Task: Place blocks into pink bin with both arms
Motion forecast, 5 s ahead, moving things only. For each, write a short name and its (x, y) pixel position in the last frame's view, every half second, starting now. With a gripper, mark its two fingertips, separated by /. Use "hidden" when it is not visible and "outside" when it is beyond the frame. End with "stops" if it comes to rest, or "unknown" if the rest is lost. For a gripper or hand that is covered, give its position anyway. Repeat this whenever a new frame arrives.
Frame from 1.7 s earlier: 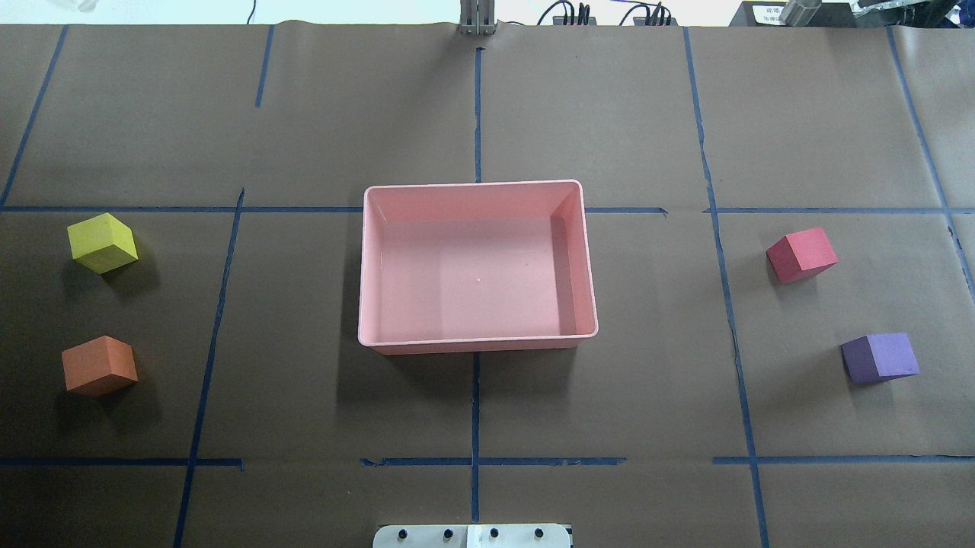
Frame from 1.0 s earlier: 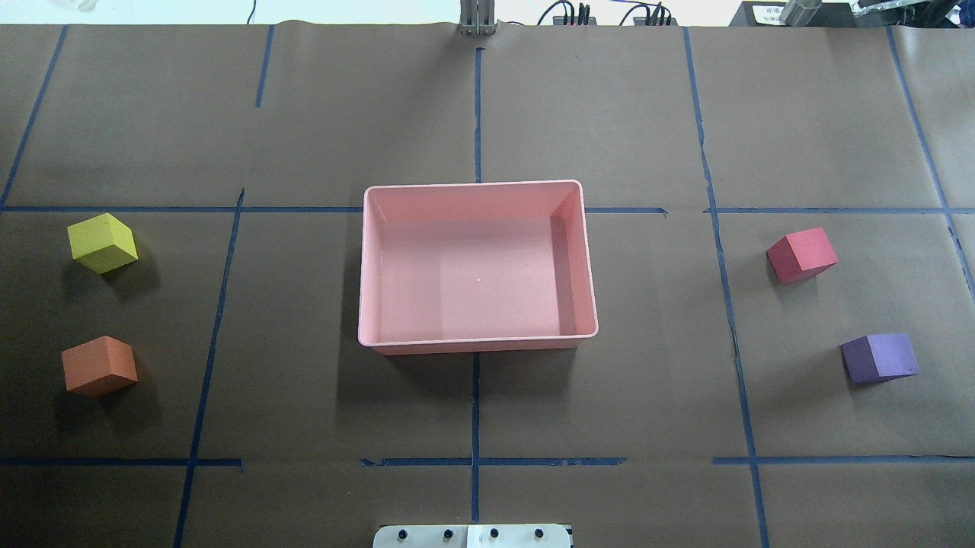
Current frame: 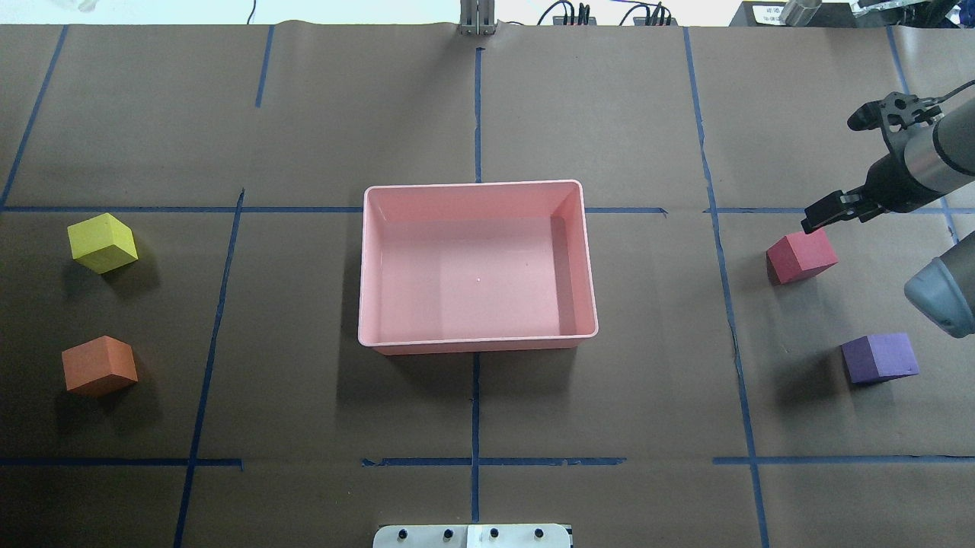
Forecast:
red block: (801, 254) (801, 254) (794, 249) (746, 223) (645, 207) (539, 247) (516, 303) (518, 292) stops
robot's left gripper: outside outside outside outside outside outside outside outside (6, 237)/(64, 221) (57, 238)/(113, 220) (78, 255)/(133, 239)
robot's right gripper: (799, 236)/(849, 225) (784, 262)/(834, 249) (776, 275)/(816, 263) (728, 239)/(761, 232) (617, 213)/(655, 216) (515, 260)/(557, 267) (488, 292)/(543, 299) (516, 252)/(578, 255) (574, 206)/(636, 205) (595, 199)/(657, 195) (603, 202)/(664, 199)

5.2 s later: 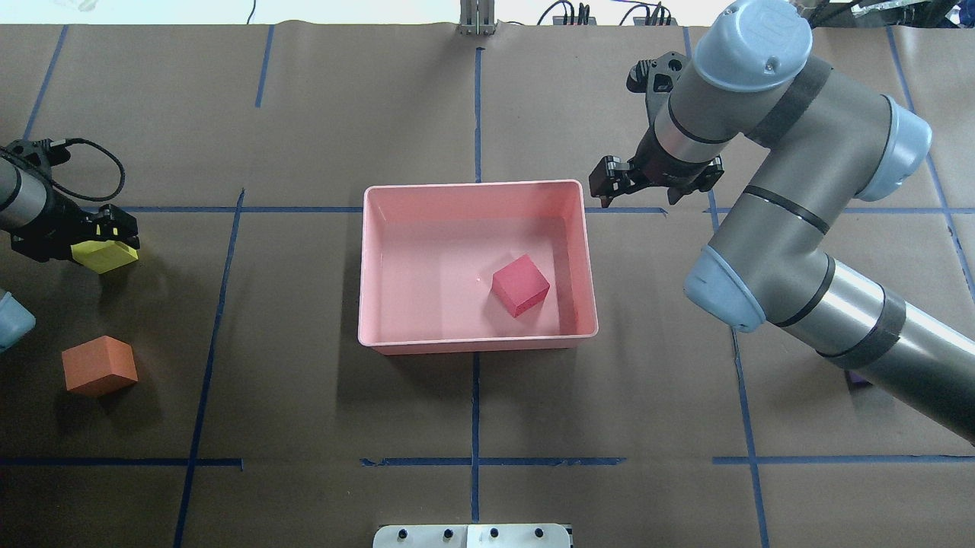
yellow block: (104, 244) (111, 237) (158, 195) (224, 164) (337, 198) (452, 274) (452, 283) stops
purple block: (879, 358) (879, 358) (879, 358) (879, 358) (879, 358) (879, 358) (879, 358) (879, 358) (846, 342) (814, 326) (756, 296)
robot's left gripper: (80, 257)/(134, 242) (98, 249)/(134, 240) (149, 201)/(183, 193) (252, 172)/(287, 165) (374, 226)/(412, 221) (393, 256)/(455, 248) (394, 256)/(457, 249) (390, 257)/(452, 250) (388, 258)/(450, 251) (381, 261)/(443, 254) (334, 255)/(397, 261)
robot's right gripper: (605, 203)/(666, 200) (604, 203)/(665, 199) (619, 210)/(681, 206) (702, 214)/(762, 202) (827, 236)/(885, 214) (875, 271)/(932, 252) (851, 299)/(905, 289) (858, 341)/(913, 331) (860, 367)/(913, 355) (833, 354)/(866, 346) (732, 302)/(766, 297)

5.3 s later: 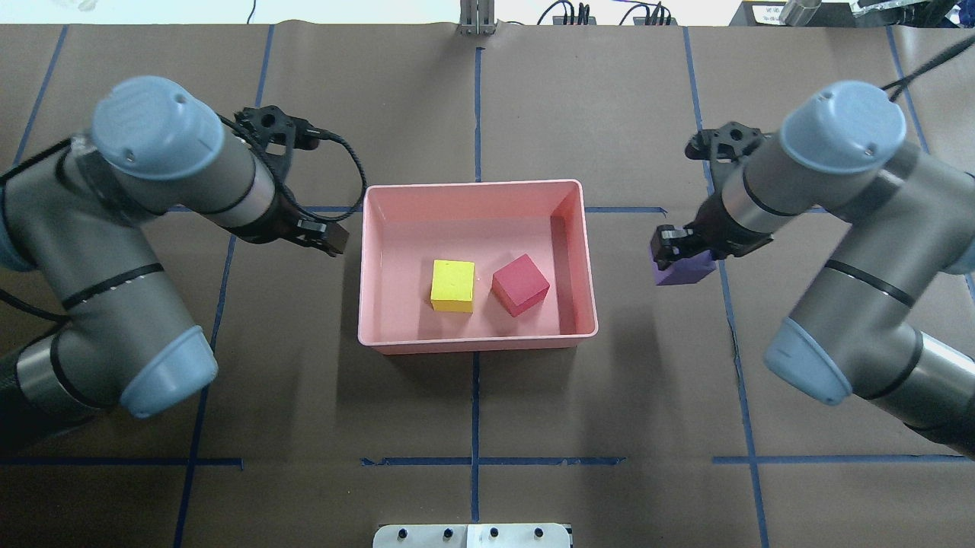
purple block: (684, 257) (559, 221) (522, 238) stops
orange block: hidden (99, 365) (99, 365) (99, 365) (99, 365) (99, 365) (99, 365) (92, 366) (90, 367) (119, 347) (214, 290)
robot's left gripper: (264, 231)/(325, 247) (153, 203)/(210, 227) (129, 211)/(186, 234) (62, 258)/(120, 277) (34, 318)/(97, 310) (56, 364)/(120, 349) (44, 376)/(109, 362) (52, 383)/(115, 371) (73, 384)/(116, 376) (116, 354)/(156, 346) (233, 291)/(273, 284)
robot's right gripper: (648, 260)/(685, 258) (535, 224)/(573, 226) (500, 222)/(558, 225) (516, 221)/(576, 223) (538, 229)/(598, 230) (549, 235)/(608, 235) (553, 236)/(612, 236) (559, 239)/(618, 238) (561, 238)/(620, 237) (564, 234)/(624, 233) (613, 222)/(673, 215)

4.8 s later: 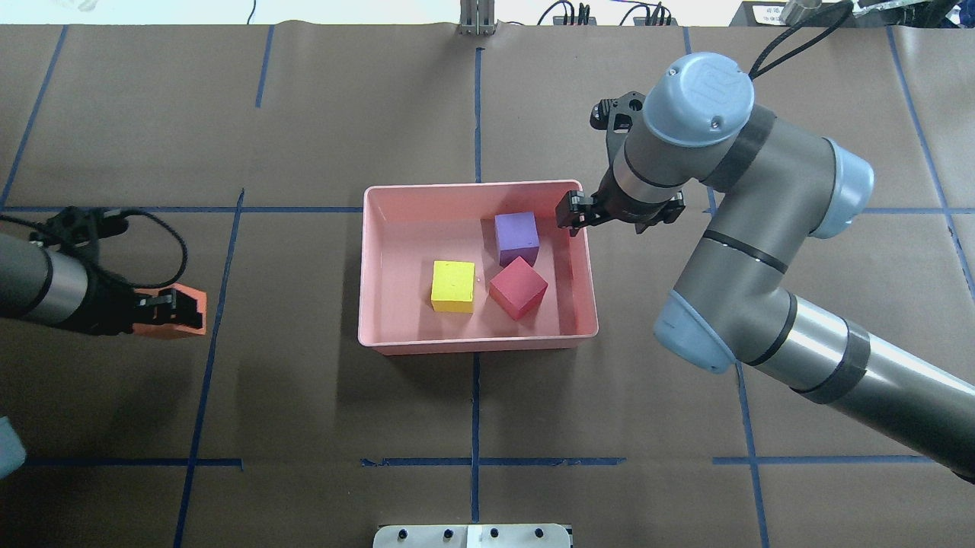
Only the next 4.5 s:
orange block: (169, 311) (305, 250) (382, 231) (407, 245) stops
robot's left gripper: (191, 311)/(230, 304) (313, 262)/(355, 255) (382, 243)/(430, 237) (320, 233)/(383, 235) (203, 198)/(263, 213) (1, 155)/(54, 183) outside outside outside outside
robot's right gripper: (591, 226)/(651, 222) (657, 218)/(716, 207) (688, 222)/(746, 209) (718, 223)/(775, 208) (858, 223)/(912, 199) outside outside stops

